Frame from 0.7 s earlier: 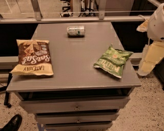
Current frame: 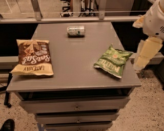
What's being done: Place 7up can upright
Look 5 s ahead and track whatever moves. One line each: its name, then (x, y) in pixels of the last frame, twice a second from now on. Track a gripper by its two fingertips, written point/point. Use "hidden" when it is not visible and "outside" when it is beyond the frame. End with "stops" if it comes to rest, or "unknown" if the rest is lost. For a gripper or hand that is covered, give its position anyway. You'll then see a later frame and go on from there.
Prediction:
silver and green 7up can: (76, 31) (76, 31) (76, 31) (76, 31) (76, 31) (76, 31) (76, 31) (77, 31) (78, 29) (80, 26) (80, 24)
robot gripper with yellow fingers: (137, 69)/(134, 25) (113, 49)/(113, 12) (97, 41)/(99, 10) (85, 38)/(88, 13) (73, 35)/(76, 17) (72, 38)/(74, 21) (71, 39)/(73, 25) (71, 37)/(73, 26) (72, 34)/(74, 24) (74, 29)/(75, 20) (75, 26)/(76, 17)

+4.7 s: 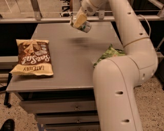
silver and green 7up can: (80, 25) (80, 24) (80, 24) (81, 24) (82, 28) (85, 30) (86, 31) (87, 33) (88, 34) (89, 34) (90, 34)
robot gripper with yellow fingers: (75, 27)/(75, 18) (75, 25)/(76, 17) (76, 24)/(77, 16) (77, 24)/(78, 17) (79, 27)/(81, 20) (81, 28)/(83, 21) (83, 30)/(85, 23) (84, 31)/(86, 24) (86, 32)/(88, 26) (90, 36)/(93, 26) (95, 39)/(98, 26)

